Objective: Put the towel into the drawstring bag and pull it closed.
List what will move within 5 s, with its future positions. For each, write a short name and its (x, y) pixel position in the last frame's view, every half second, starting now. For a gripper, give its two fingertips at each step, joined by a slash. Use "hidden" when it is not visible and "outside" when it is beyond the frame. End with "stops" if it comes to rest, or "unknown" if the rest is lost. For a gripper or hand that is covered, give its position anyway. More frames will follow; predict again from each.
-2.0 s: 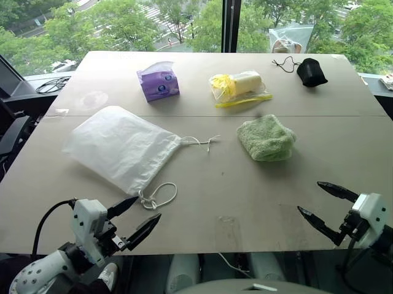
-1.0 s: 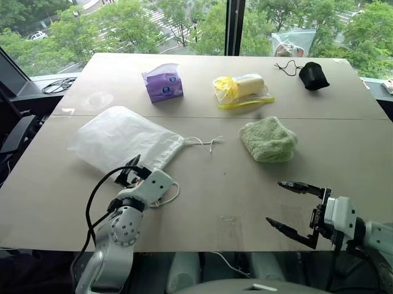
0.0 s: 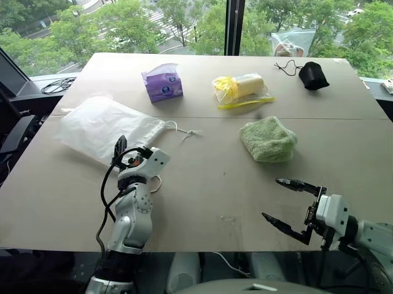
white drawstring bag: (109, 131) (91, 128) (123, 126) (128, 131) (125, 129) (125, 129) (123, 128) (124, 127) (123, 127) (121, 126) (120, 125)
left gripper: (123, 135)/(125, 139) (122, 132)/(124, 135) (152, 137)/(149, 141) (143, 153)/(156, 162) (138, 143)/(154, 154) (141, 146)/(156, 157) (137, 143)/(152, 153) (138, 142)/(153, 152) (137, 143)/(149, 151) (131, 143)/(139, 149) (127, 142)/(130, 145)
right gripper: (275, 179)/(262, 213) (271, 174)/(255, 205) (275, 159)/(256, 184) (266, 172)/(251, 202) stops

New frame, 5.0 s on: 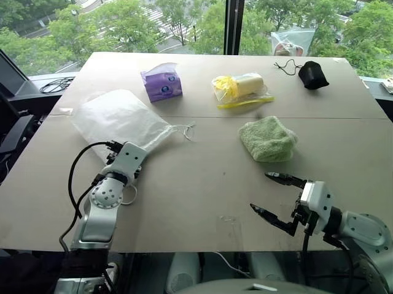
white drawstring bag: (120, 125) (119, 124) (161, 128) (164, 129) (167, 127) (179, 107) (168, 111) (174, 133) (176, 141) (180, 134) (178, 128)
green folded towel: (267, 139) (267, 139) (263, 138) (261, 139) (209, 137) (204, 148) (206, 148) (192, 142) (185, 142) (184, 136) (179, 129)
left gripper: (127, 142)/(130, 145) (142, 138)/(144, 142) (182, 138)/(180, 143) (182, 145)/(181, 149) (195, 147)/(194, 151) (205, 133)/(204, 137) (195, 165)/(194, 167) (222, 158)/(221, 160) (227, 162)/(225, 165) (202, 151)/(201, 154) (191, 147)/(189, 150)
right gripper: (265, 174)/(250, 204) (273, 162)/(254, 185) (281, 127)/(264, 136) (265, 139)/(262, 143) (216, 139)/(213, 141) (203, 149)/(201, 152) (210, 146)/(208, 150) (198, 140)/(196, 144) (196, 142)/(193, 148) (221, 147)/(212, 155) (215, 146)/(209, 154)

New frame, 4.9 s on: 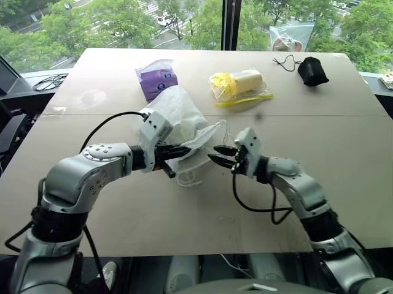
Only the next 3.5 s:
white drawstring bag: (179, 129) (178, 125) (172, 126) (179, 126) (182, 106) (183, 80) (221, 72) (271, 130)
green folded towel: (179, 129) (176, 128) (168, 128) (174, 127) (183, 115) (191, 101) (225, 88) (278, 136)
left gripper: (191, 148)/(189, 151) (189, 144)/(187, 146) (151, 155)/(163, 167) (164, 161)/(184, 172) (134, 122)/(148, 129) (90, 72)/(95, 75) (76, 50)/(80, 52) (165, 133)/(172, 140)
right gripper: (214, 148)/(208, 155) (221, 140)/(213, 149) (223, 146)/(220, 150) (232, 150)/(230, 153) (268, 99)/(266, 101) (310, 34)/(308, 37) outside (315, 175)/(306, 181)

